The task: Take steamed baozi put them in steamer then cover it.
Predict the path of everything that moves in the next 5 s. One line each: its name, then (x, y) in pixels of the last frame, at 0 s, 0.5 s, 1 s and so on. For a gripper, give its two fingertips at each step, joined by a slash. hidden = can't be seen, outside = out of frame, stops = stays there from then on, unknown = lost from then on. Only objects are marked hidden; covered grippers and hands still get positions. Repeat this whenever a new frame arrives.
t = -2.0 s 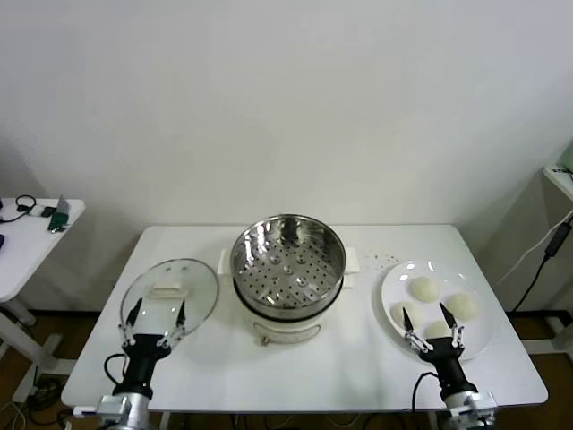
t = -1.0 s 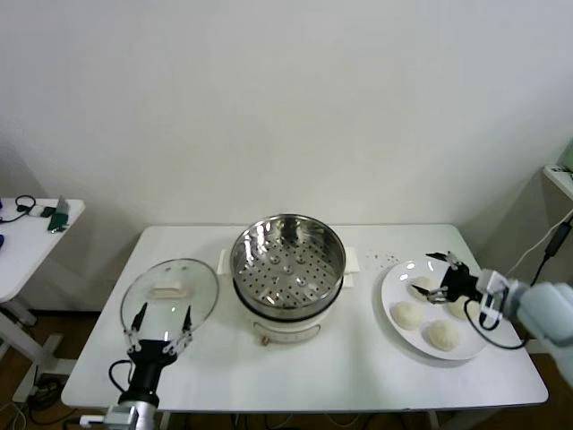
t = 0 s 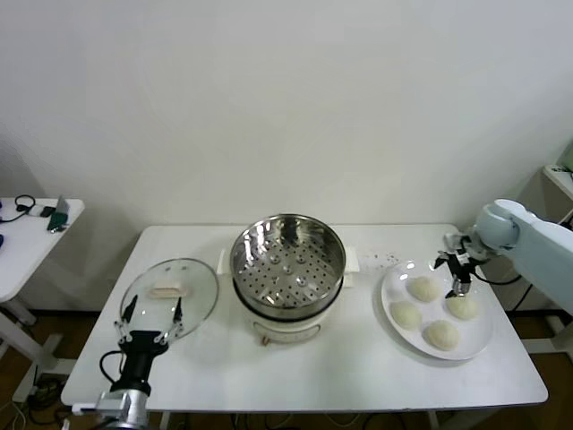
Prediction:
white baozi: (424, 288) (424, 288) (422, 288) (421, 285) (409, 265) (359, 224) (313, 219) (293, 234) (288, 245) stops
robot's left gripper: (136, 298)/(178, 300) (132, 296)/(174, 298) (130, 298)/(172, 299) (127, 300)/(169, 301) (125, 302)/(167, 302) (128, 302)/(170, 302) (130, 299)/(172, 300) (126, 304)/(168, 305) (126, 306)/(168, 307) (127, 304)/(169, 305) (131, 306)/(173, 307)
robot's right gripper: (436, 270)/(447, 299) (429, 275)/(440, 303) (422, 277)/(433, 304) (423, 281)/(431, 299) (407, 249)/(417, 268) (349, 202)/(367, 217) (294, 218)/(317, 225) (279, 241)/(302, 244) (276, 247)/(306, 251) (283, 226)/(315, 234) (327, 202)/(352, 227)

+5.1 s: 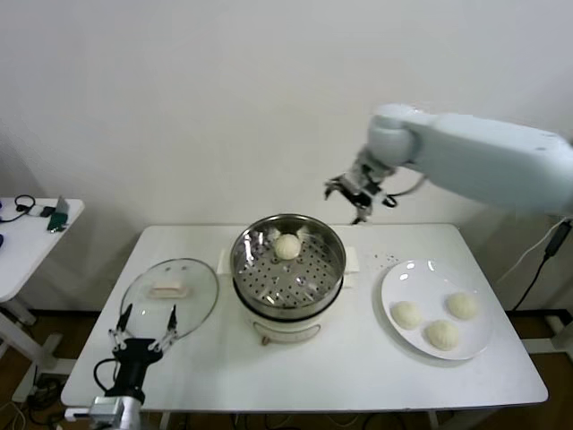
white baozi: (406, 314) (406, 314) (406, 314) (406, 314) (405, 313) (402, 297) (382, 253) (331, 226) (274, 241) (270, 253) (267, 265)
robot's left gripper: (131, 307)/(173, 308) (132, 310)/(174, 312) (131, 314)/(173, 316) (131, 317)/(173, 318) (131, 317)/(173, 318) (130, 317)/(172, 318) (138, 315)/(179, 317) (145, 313)/(186, 317) (145, 320)/(186, 324) stops
robot's right gripper: (344, 206)/(366, 234) (405, 261)/(417, 294) (416, 296)/(425, 329) (410, 302)/(418, 333) (405, 305)/(411, 329) (407, 293)/(412, 317) (383, 233)/(386, 255) (319, 214)/(322, 237) (273, 238)/(276, 260) (265, 261)/(269, 283) (264, 258)/(270, 287)

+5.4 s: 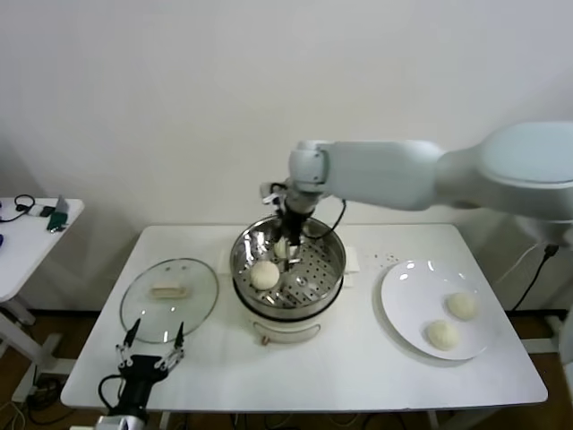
white baozi: (441, 334) (441, 334) (441, 334) (441, 334) (441, 334) (439, 332) (437, 323) (404, 276) (344, 248) (302, 266) (295, 285)
robot's left gripper: (140, 322)/(181, 325) (141, 323)/(182, 326) (139, 328)/(181, 330) (141, 335)/(182, 336) (141, 336)/(182, 338) (142, 337)/(183, 339) (142, 338)/(183, 340) (147, 335)/(188, 338) (149, 334)/(190, 338) (144, 341)/(185, 345) (144, 342)/(185, 346)
robot's right gripper: (286, 239)/(295, 269) (364, 242)/(378, 275) (419, 286)/(434, 319) (439, 314)/(454, 347) (439, 320)/(453, 353) (437, 323)/(449, 351) (434, 317)/(447, 342) (394, 261)/(416, 282) (320, 239)/(350, 248) (284, 272)/(315, 273) (286, 293)/(316, 292)

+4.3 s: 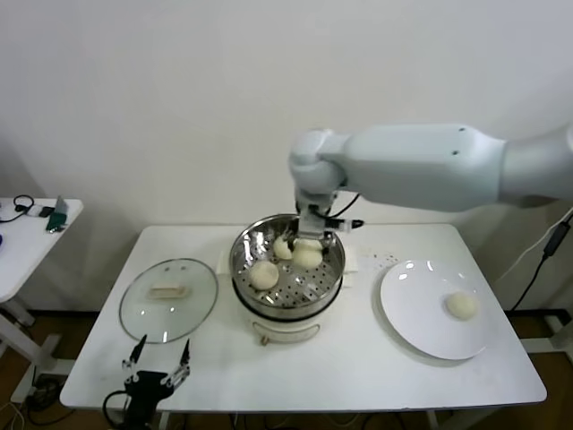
white baozi: (307, 254) (295, 283) (296, 288) (297, 292) stops
white baozi: (461, 305) (461, 305) (461, 305) (461, 305) (461, 305) (461, 305) (461, 305) (459, 305) (458, 305) (456, 298) (454, 289)
robot's left gripper: (146, 337)/(187, 341) (143, 344)/(184, 347) (145, 342)/(186, 346) (146, 340)/(186, 343) (151, 335)/(192, 339) (153, 337)/(193, 341) (154, 340)/(195, 345) stops
robot's right gripper: (293, 258)/(324, 261) (284, 286)/(314, 285) (286, 296)/(319, 295) (285, 280)/(321, 281) (344, 216)/(377, 232) (434, 234)/(457, 262) (467, 276)/(484, 307) (467, 288)/(480, 319) (457, 291)/(469, 320) (457, 296)/(469, 322) (455, 288)/(465, 312)

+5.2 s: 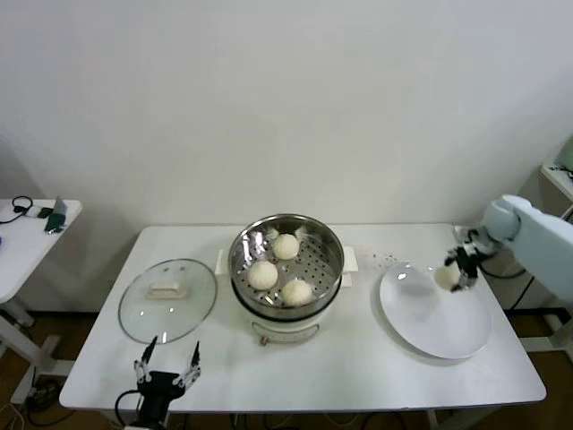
white baozi: (449, 276) (392, 219) (334, 220) (316, 242) (312, 261) stops
robot's left gripper: (156, 339)/(196, 344) (170, 329)/(210, 336) (185, 322)/(224, 331) (184, 321)/(223, 330) (182, 323)/(221, 332) (181, 323)/(220, 333) (180, 323)/(219, 332) (184, 317)/(224, 327) (188, 318)/(228, 328) (175, 310)/(216, 322) (160, 298)/(190, 318)
robot's right gripper: (444, 267)/(451, 291) (389, 205)/(393, 229) (332, 214)/(337, 238) (315, 238)/(321, 262) (313, 253)/(320, 276) (312, 251)/(318, 279) (319, 235)/(326, 264) (310, 197)/(306, 230) (343, 170)/(321, 198) (399, 186)/(367, 203) (443, 236)/(407, 244)

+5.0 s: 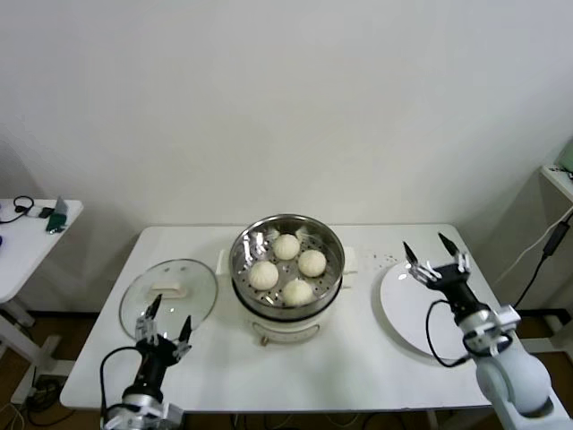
glass lid with white handle: (169, 300) (169, 300) (169, 300) (169, 300) (170, 299) (168, 298) (155, 296) (128, 280) (140, 260) (199, 256) (241, 255)
robot's left gripper: (160, 298)/(190, 318) (165, 282)/(173, 304) (160, 271)/(162, 293) (159, 262)/(161, 283) (161, 265)/(164, 281) (164, 274)/(165, 277) (152, 269)/(153, 272) (122, 253)/(123, 255) (118, 226)/(120, 229) (184, 221)/(186, 223) (243, 215)/(244, 217)
robot's right gripper: (443, 236)/(407, 244) (466, 273)/(428, 278) (480, 287)/(440, 291) (481, 296)/(441, 300) (483, 304)/(443, 307) (486, 305)/(446, 308) (491, 305)/(451, 308) (490, 301)/(451, 305) (470, 291)/(432, 296) (453, 287)/(418, 293) (454, 287)/(418, 292)

